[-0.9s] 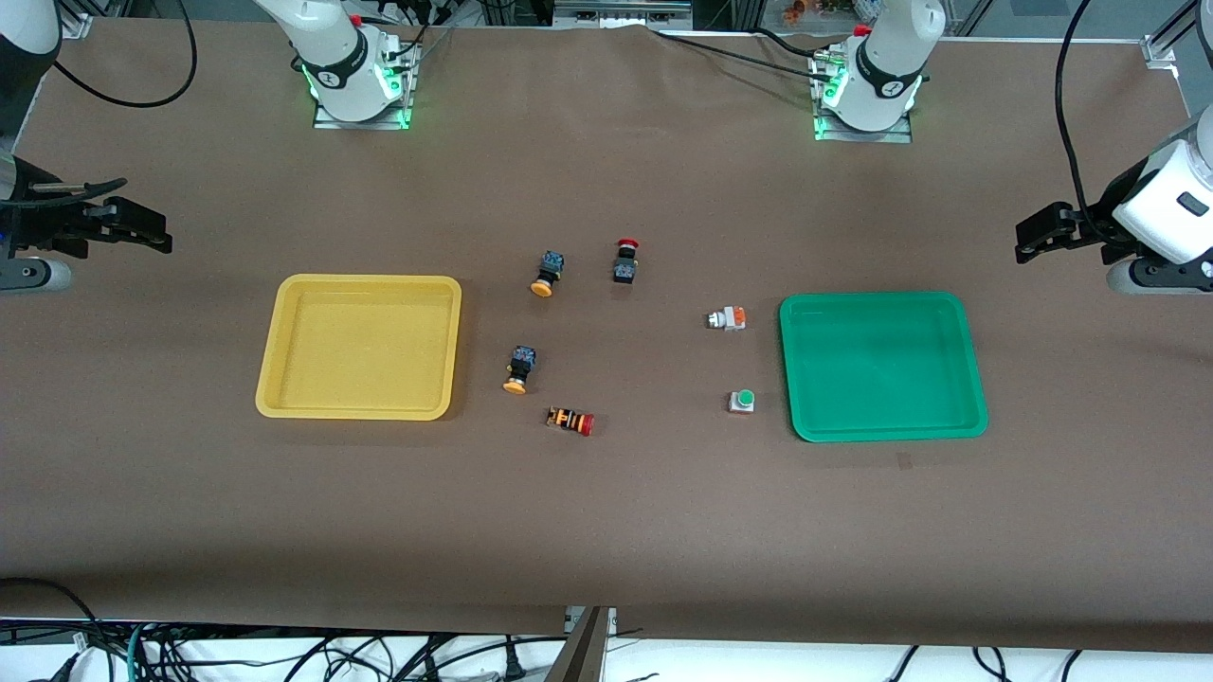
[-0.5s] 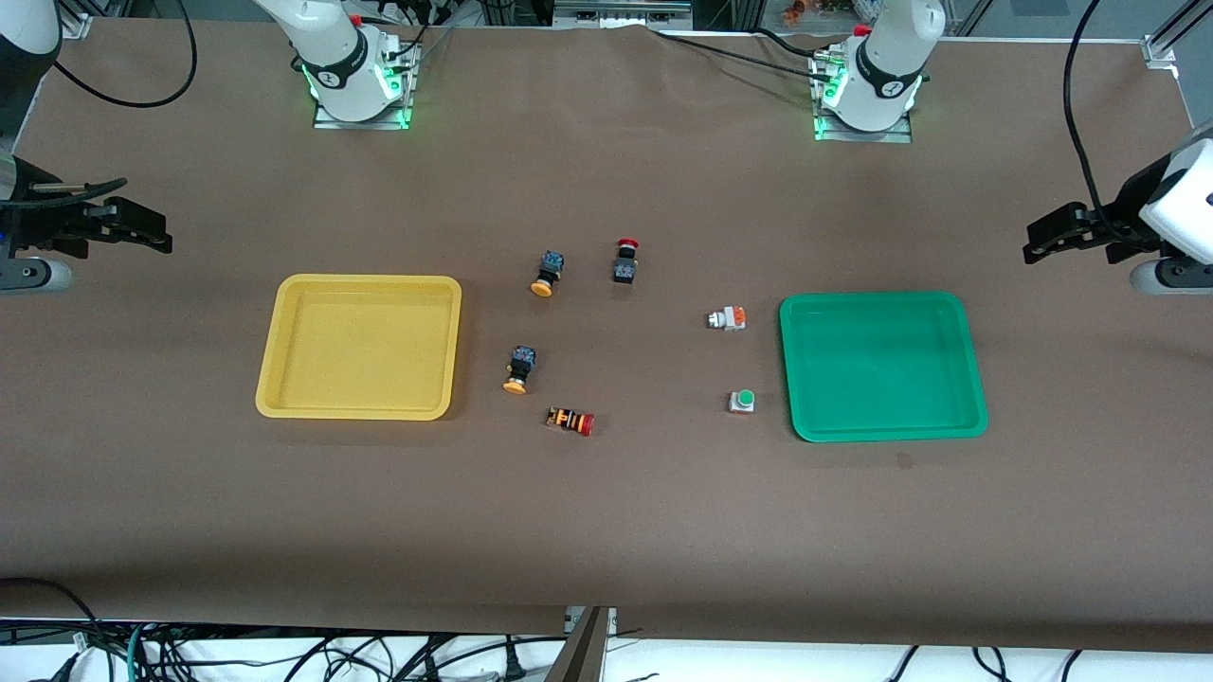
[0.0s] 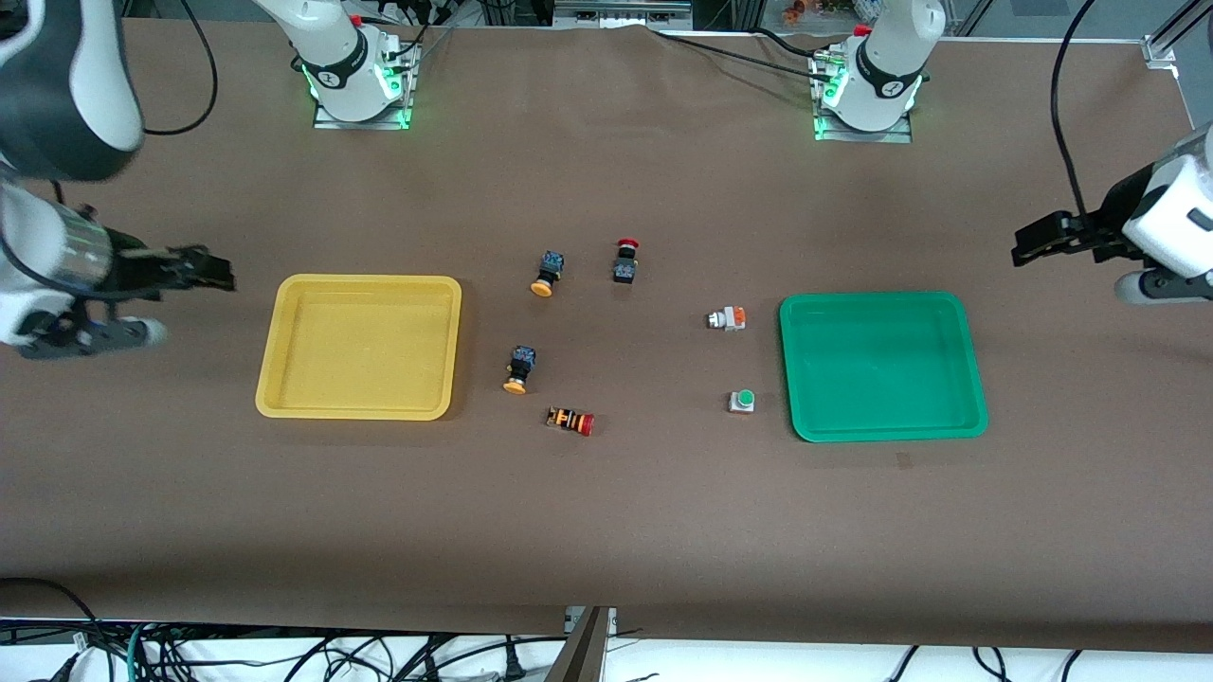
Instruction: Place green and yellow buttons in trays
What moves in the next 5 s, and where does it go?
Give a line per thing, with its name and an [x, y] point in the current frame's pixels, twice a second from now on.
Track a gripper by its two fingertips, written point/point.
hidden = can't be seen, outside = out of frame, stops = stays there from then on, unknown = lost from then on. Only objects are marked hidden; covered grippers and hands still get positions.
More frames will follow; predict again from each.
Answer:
yellow button with black body: [519, 369] [519, 369] [519, 369] [519, 369] [502, 368] [357, 364] [313, 345] hidden [326, 349] stops
green button with white and orange body: [741, 400] [741, 400] [741, 400] hidden hidden hidden hidden [864, 349] hidden [864, 349] [864, 349]
robot's left gripper: [1014, 259]/[1088, 254] [919, 316]/[977, 284] [792, 379]/[846, 355] [730, 411]/[783, 401] [721, 404]/[761, 401] [739, 407]/[756, 406] [820, 395]/[838, 394] [836, 372]/[876, 368] [778, 345]/[831, 337] [728, 347]/[772, 323] [736, 356]/[761, 314]
robot's right gripper: [169, 296]/[235, 287] [385, 352]/[440, 356] [485, 373]/[533, 384] [498, 373]/[534, 382] [495, 372]/[515, 375] [341, 372]/[364, 371] [305, 349]/[326, 348] [373, 335]/[424, 336] [489, 295]/[537, 304] [531, 278]/[573, 288] [532, 285]/[548, 288]

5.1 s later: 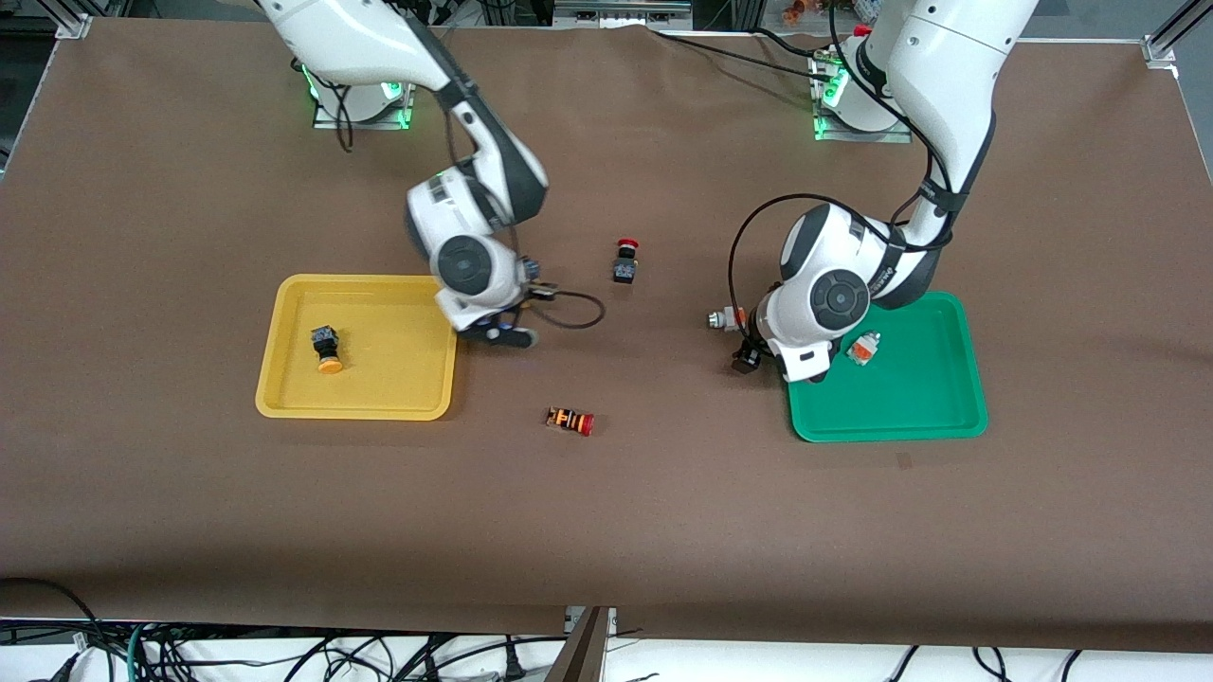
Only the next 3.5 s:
yellow button with black body: [525, 278] [375, 327] [377, 347] stops
green button with white and orange body: [726, 318] [726, 318] [728, 319] [750, 326] [864, 345] [904, 367] [893, 379] [893, 379]
robot's left gripper: [737, 356]/[758, 313] [722, 347]/[729, 301] [723, 331]/[725, 310] [747, 339]/[751, 318] [866, 357]/[878, 337] [895, 378]/[911, 362] [930, 384]/[975, 356] [1038, 321]/[1101, 302]
robot's right gripper: [515, 291]/[532, 294] [368, 340]/[386, 339] [328, 352]/[377, 350] [207, 301]/[276, 298] [151, 227]/[235, 220] [136, 212]/[214, 208] stops

